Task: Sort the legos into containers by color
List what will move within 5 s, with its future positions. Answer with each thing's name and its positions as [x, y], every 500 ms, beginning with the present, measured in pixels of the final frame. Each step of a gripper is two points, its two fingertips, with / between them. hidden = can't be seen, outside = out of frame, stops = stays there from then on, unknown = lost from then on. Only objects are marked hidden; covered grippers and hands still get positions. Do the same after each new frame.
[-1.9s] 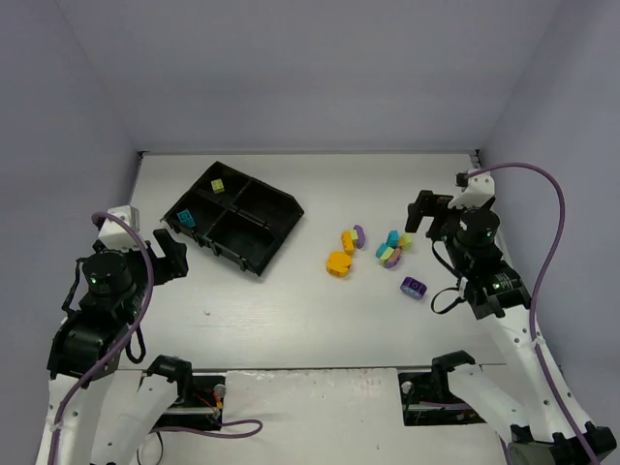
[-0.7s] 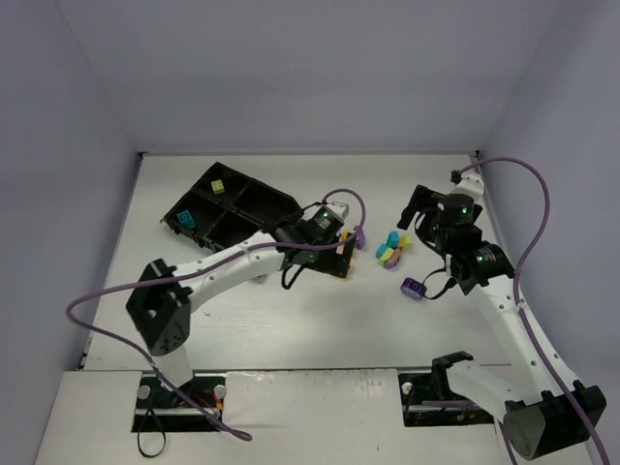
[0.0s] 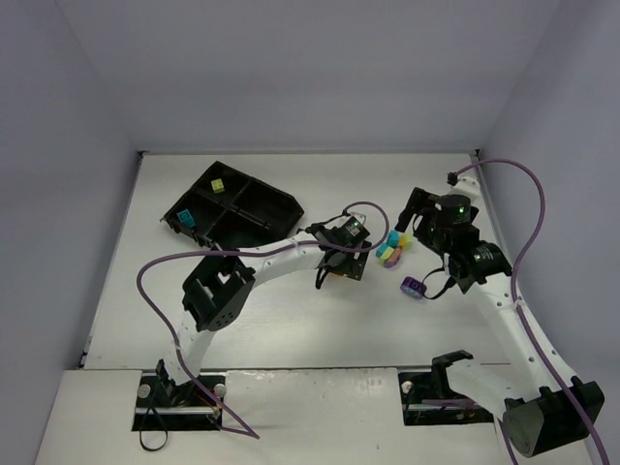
orange flower-shaped brick: [338, 265] [338, 265] [337, 267] hidden hidden [326, 238] [329, 239] [329, 239] [330, 237] [338, 222] [348, 213]
robot's left gripper: [326, 267]/[355, 276] [323, 263]/[351, 275] [331, 265]/[349, 273] [313, 258]/[331, 270] [304, 233]/[320, 250] [310, 228]/[324, 248] [313, 231]/[327, 251] [313, 230]/[327, 251] [312, 229]/[325, 249] [304, 240]/[318, 259] [269, 196]/[289, 208]
robot's right gripper: [401, 215]/[438, 228] [398, 218]/[436, 229] [396, 220]/[433, 231] [378, 216]/[411, 221] [353, 214]/[378, 215] [335, 226]/[357, 226] [318, 231]/[335, 230] [322, 231]/[329, 231] [323, 229]/[330, 228] [340, 211]/[347, 211] [348, 209]/[356, 209]

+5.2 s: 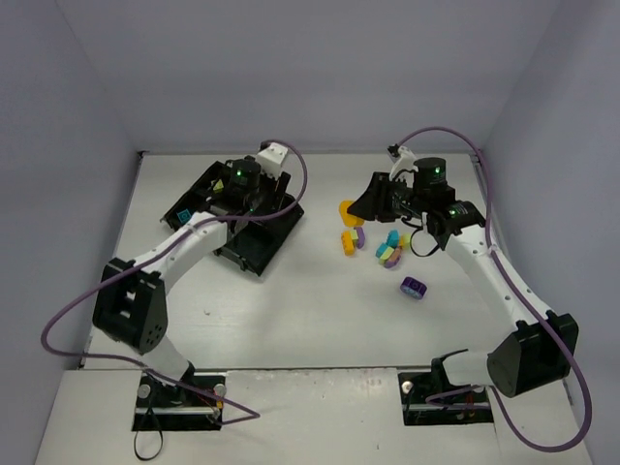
orange flower-shaped brick: [351, 213] [354, 208] [335, 200] [317, 193] hidden [272, 217] stops
purple oval printed brick: [414, 288] [414, 288] [414, 288] [414, 288] hidden hidden [414, 288] [414, 288] [413, 288] [407, 284] [375, 255]
robot's left gripper: [261, 183]/[281, 192] [256, 203]/[276, 211] [253, 189]/[279, 198] [195, 184]/[234, 181] [172, 254]/[211, 247] [187, 251]/[225, 246] [216, 240]/[251, 239] [223, 235]/[257, 235] [220, 239]/[255, 240] [221, 240]/[255, 241] [227, 234]/[261, 236]
robot's right gripper: [349, 210]/[358, 209] [351, 205]/[360, 205] [335, 200]/[344, 199] [294, 193]/[303, 189] [268, 202]/[277, 194] [275, 203]/[294, 191] [370, 201]/[400, 203] [392, 261]/[426, 277] [402, 275]/[431, 295] [402, 279]/[419, 289] [356, 246]/[377, 243]

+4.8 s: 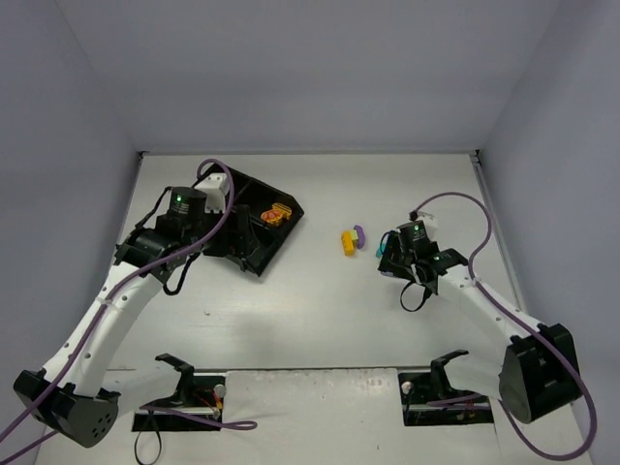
purple oval printed brick: [391, 270] [342, 224] [286, 214] hidden [243, 252] stops
robot's left gripper: [222, 241]/[257, 243] [242, 222]/[274, 223] [221, 214]/[257, 214] [167, 236]/[209, 231] [171, 244]/[212, 238] [192, 230]/[231, 228] [213, 233]/[249, 236] [233, 234]/[267, 241] [241, 235]/[275, 245] stops
robot's right gripper: [383, 265]/[404, 271] [333, 230]/[350, 216] [283, 221]/[295, 206] [242, 235]/[254, 221] [235, 235]/[254, 217] [309, 192]/[333, 186] [362, 213]/[387, 213] [350, 229]/[373, 227] [353, 232]/[369, 230] [356, 240]/[369, 239] [355, 245]/[367, 244]

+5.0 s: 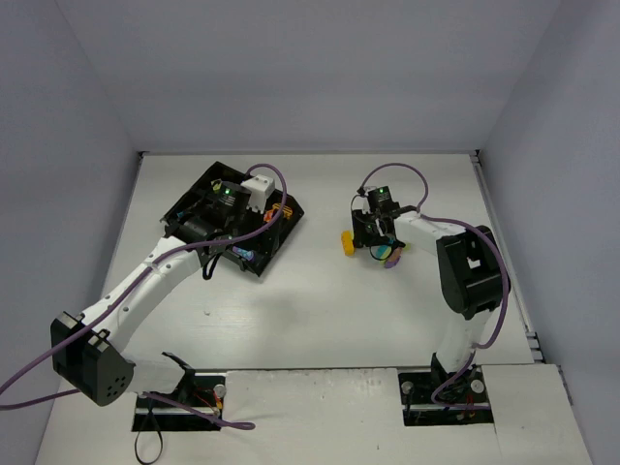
orange rectangular brick: [347, 243] [347, 242] [336, 241] [328, 229] [328, 218] [328, 217] [327, 218] [320, 224] [289, 218] [250, 219] [239, 228]
small lime green brick: hidden [352, 232] [340, 232] [333, 218] [333, 206] [333, 205] [333, 208] [325, 212] [292, 206] [252, 205] [241, 216]
purple curved brick: hidden [357, 232] [345, 231] [338, 216] [338, 204] [338, 202] [337, 204] [342, 202] [329, 208] [272, 218] [257, 244]
robot's left gripper: [243, 232]/[276, 243] [243, 232]/[276, 243] [253, 231]/[285, 241] [288, 214]/[316, 216] [310, 215]/[334, 216] [323, 212]/[332, 213] [324, 214]/[331, 215] [317, 220]/[324, 220] [297, 218]/[305, 219] [242, 212]/[251, 213] [228, 227]/[239, 229]
robot's right gripper: [356, 246]/[368, 244] [357, 243]/[364, 242] [344, 250]/[351, 248] [336, 226]/[343, 224] [333, 215]/[340, 213] [333, 216]/[339, 213] [334, 217]/[340, 215] [335, 218]/[341, 215] [334, 220]/[341, 218] [273, 230]/[278, 226] [244, 246]/[256, 233]

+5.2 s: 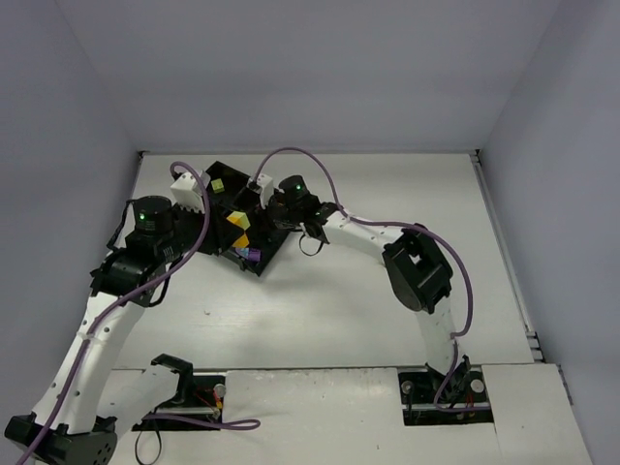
orange rectangular brick: [237, 232] [254, 229] [274, 225] [282, 225] [283, 225] [283, 223] [286, 225] [292, 232] [291, 231] [283, 216] [271, 193]
small lime green brick: [239, 220] [259, 217] [282, 216] [291, 219] [292, 219] [292, 216] [295, 218] [300, 224] [300, 223] [310, 220] [326, 216]
robot's left gripper: [230, 228]/[240, 229] [251, 223]/[260, 226] [275, 218]/[280, 226] [283, 219]/[287, 227] [285, 220]/[288, 228] [280, 214]/[284, 222] [286, 220]/[289, 229] [293, 226]/[295, 235] [292, 225]/[294, 235] [287, 224]/[290, 233] [271, 198]/[278, 205]
robot's right gripper: [241, 244]/[253, 231] [296, 215]/[304, 204] [299, 224]/[302, 209] [296, 224]/[297, 208] [296, 224]/[297, 208] [306, 229]/[308, 213] [300, 232]/[300, 213] [296, 232]/[294, 214] [296, 231]/[294, 222] [310, 229]/[309, 220] [324, 221]/[327, 213]

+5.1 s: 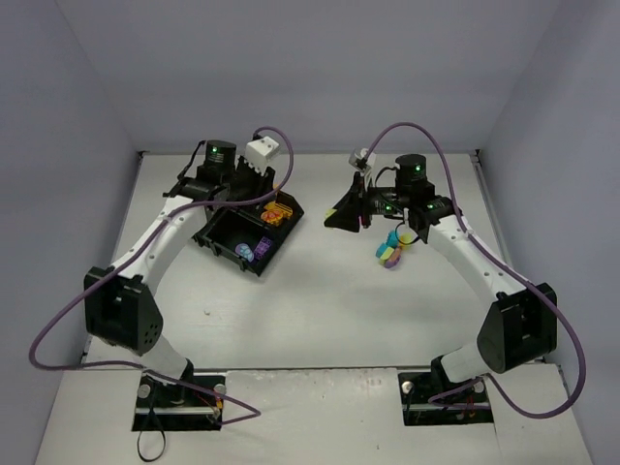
orange rectangular brick: [267, 187] [260, 199] [263, 204] stops
small lime green brick: [330, 215] [333, 217] [331, 216] [319, 216] [319, 212] [319, 209] [318, 208] [315, 206] [280, 194] [230, 174] [220, 180]
robot's left gripper: [266, 191]/[274, 197] [253, 186]/[268, 194] [252, 183]/[276, 186] [285, 185]/[301, 179] [314, 206]/[323, 202] [317, 206]/[325, 202] [318, 207]/[326, 203] [323, 204]/[327, 202] [297, 195]/[301, 192] [228, 169]/[238, 167] [213, 178]/[228, 175]
robot's right gripper: [325, 222]/[328, 214] [328, 224]/[331, 216] [323, 225]/[327, 216] [313, 223]/[316, 211] [311, 216]/[314, 203] [313, 216]/[316, 203] [312, 214]/[314, 201] [311, 212]/[314, 199] [323, 216]/[338, 186] [346, 207]/[376, 195] [370, 212]/[403, 211]

